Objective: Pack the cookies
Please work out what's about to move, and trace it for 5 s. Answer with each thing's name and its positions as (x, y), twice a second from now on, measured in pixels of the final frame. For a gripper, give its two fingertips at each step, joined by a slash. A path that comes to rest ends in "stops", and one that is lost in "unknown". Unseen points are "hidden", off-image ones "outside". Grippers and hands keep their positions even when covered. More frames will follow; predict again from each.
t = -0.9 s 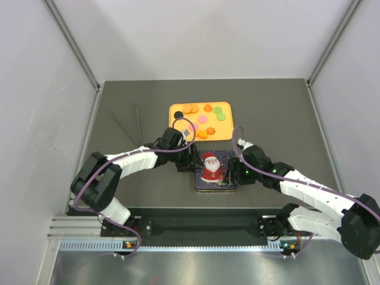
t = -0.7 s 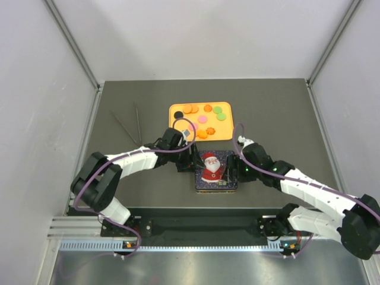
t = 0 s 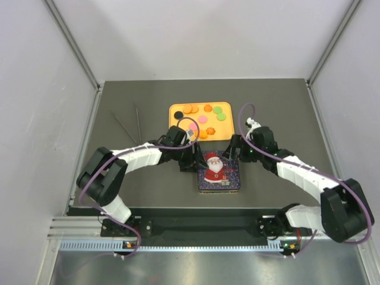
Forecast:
robot's left gripper: (197, 171)/(208, 168) (197, 171)/(207, 167) (194, 172)/(207, 167) (185, 166)/(197, 160) (193, 163)/(201, 156) (194, 163)/(200, 156) (193, 163)/(199, 157) (192, 163)/(199, 158) (194, 163)/(200, 158) (193, 162)/(199, 157) (191, 162)/(197, 158)
robot's right gripper: (223, 154)/(238, 155) (224, 153)/(234, 155) (222, 149)/(230, 149) (221, 147)/(228, 147) (221, 145)/(228, 145) (219, 142)/(226, 142) (219, 141)/(226, 141) (218, 144)/(228, 143) (218, 144)/(228, 143) (204, 151)/(209, 150) (203, 150)/(206, 149)

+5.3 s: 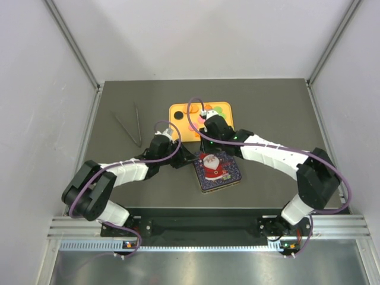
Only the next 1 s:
robot's right gripper: (201, 149)/(203, 148) (195, 152)/(197, 152) (206, 130)/(218, 129)

